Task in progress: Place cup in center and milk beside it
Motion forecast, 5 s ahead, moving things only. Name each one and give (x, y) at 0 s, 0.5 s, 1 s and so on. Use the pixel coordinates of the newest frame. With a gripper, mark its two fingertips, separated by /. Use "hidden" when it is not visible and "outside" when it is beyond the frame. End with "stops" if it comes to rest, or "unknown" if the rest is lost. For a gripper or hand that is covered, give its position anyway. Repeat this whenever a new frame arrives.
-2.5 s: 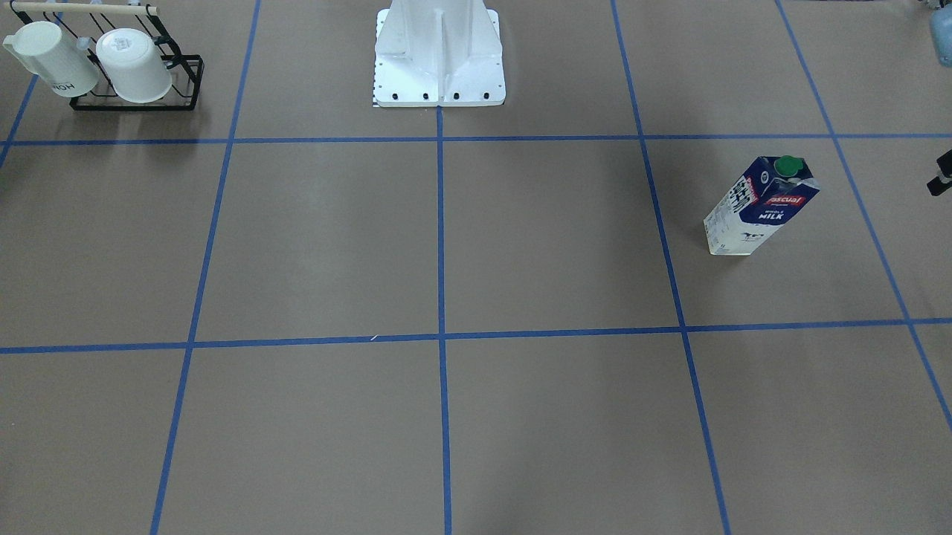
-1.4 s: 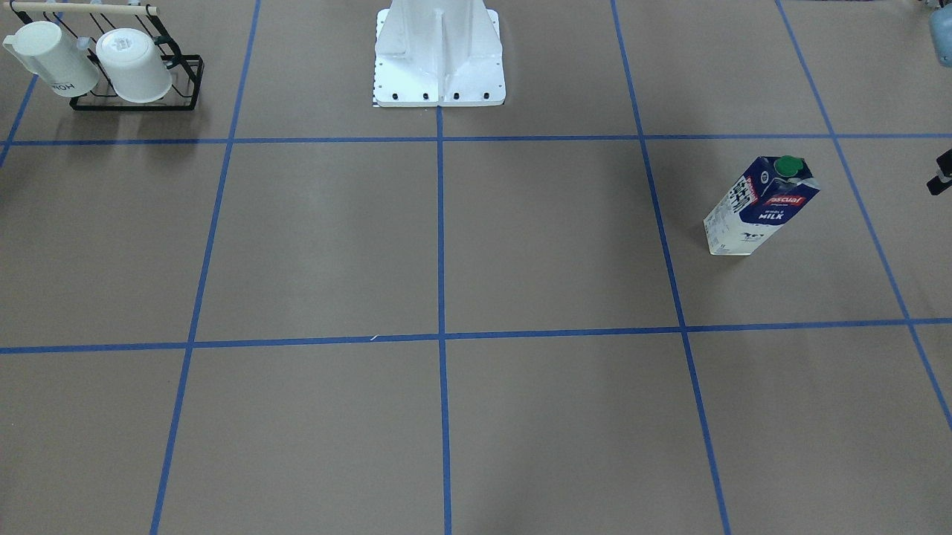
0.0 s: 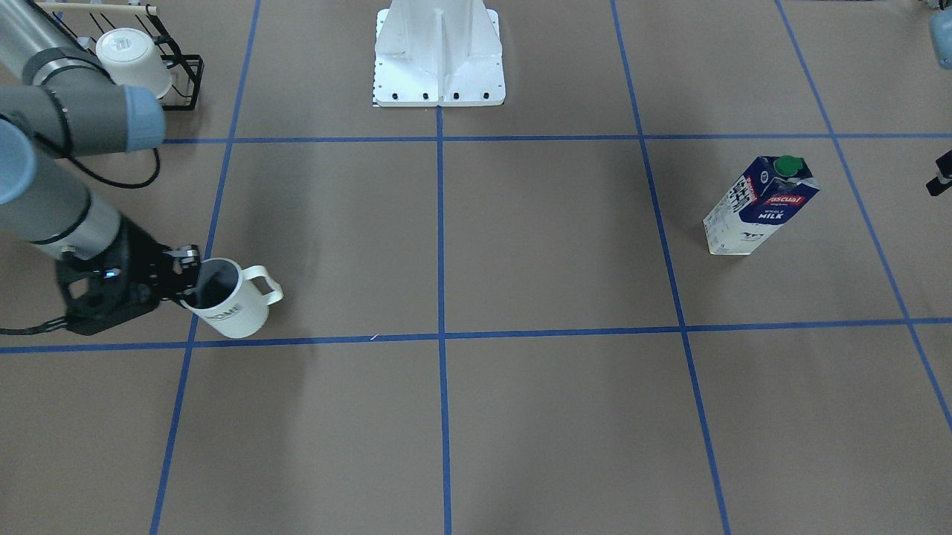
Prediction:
white mug: (232, 299) (376, 317) (424, 324) (436, 328) (441, 330) stops
robot's left gripper: outside/(932, 191) outside/(932, 192) outside/(934, 189) outside/(935, 185) outside/(935, 185) outside/(936, 188) (913, 177)/(860, 183) (836, 170)/(782, 174) (824, 176)/(768, 180) (819, 181)/(764, 184) (818, 191)/(763, 194)
robot's right gripper: (187, 304)/(184, 306) (348, 319)/(345, 320) (394, 328)/(391, 329) (407, 339)/(404, 340) (425, 335)/(417, 339) (449, 322)/(399, 347) (333, 296)/(266, 316) (184, 247)/(114, 259) (155, 235)/(85, 244) stops

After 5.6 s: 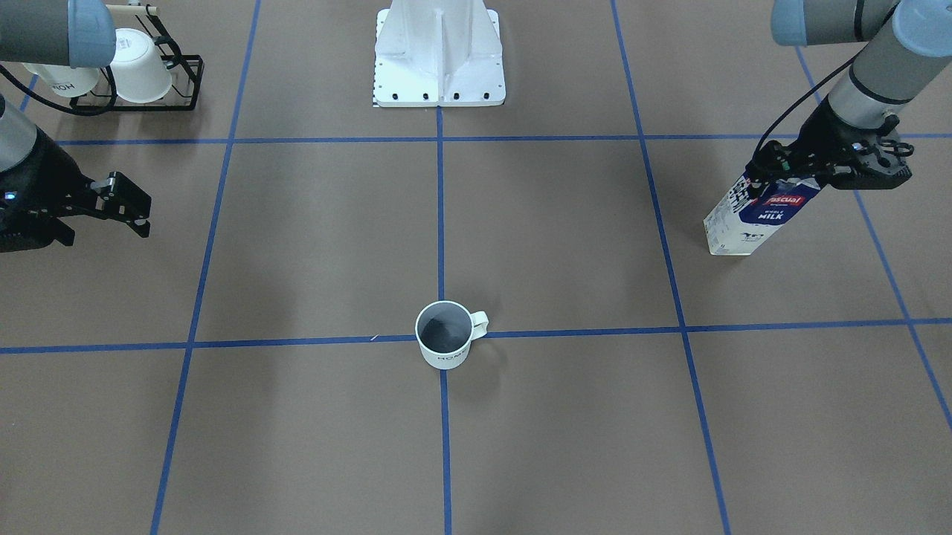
blue and white milk carton: (760, 207) (759, 207) (758, 207) (737, 220) (688, 251) (588, 310) (554, 328) (521, 347) stops
robot's left gripper: (805, 193)/(751, 194) (799, 189)/(747, 189) (795, 190)/(750, 189) (780, 195)/(746, 194) (719, 228)/(681, 229) (603, 295)/(560, 299) (558, 331)/(516, 333) (547, 334)/(505, 336) (555, 335)/(492, 336) (637, 330)/(569, 329) (857, 269)/(783, 258)
robot's right gripper: (146, 233)/(75, 241) (145, 231)/(74, 239) (144, 231)/(73, 239) (103, 225)/(32, 229) (27, 199)/outside (14, 195)/outside (14, 194)/outside (13, 194)/outside (15, 194)/outside (13, 196)/outside (1, 200)/outside

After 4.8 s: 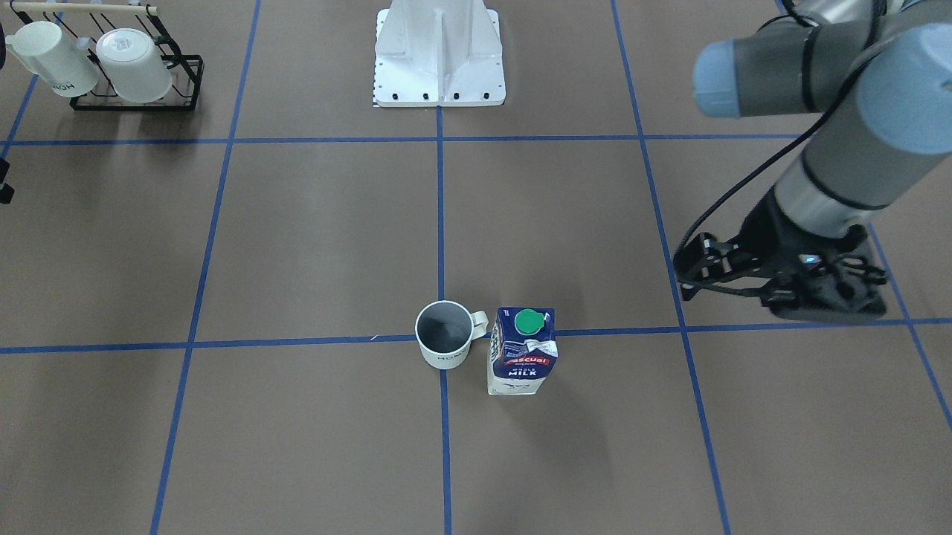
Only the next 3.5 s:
robot's left gripper: (757, 299)/(686, 292) (945, 218)/(871, 206) outside/(903, 171) outside/(910, 172) outside/(902, 173) outside/(899, 177) stops
robot's right gripper: (8, 199)/outside outside outside outside outside outside outside (7, 180)/outside

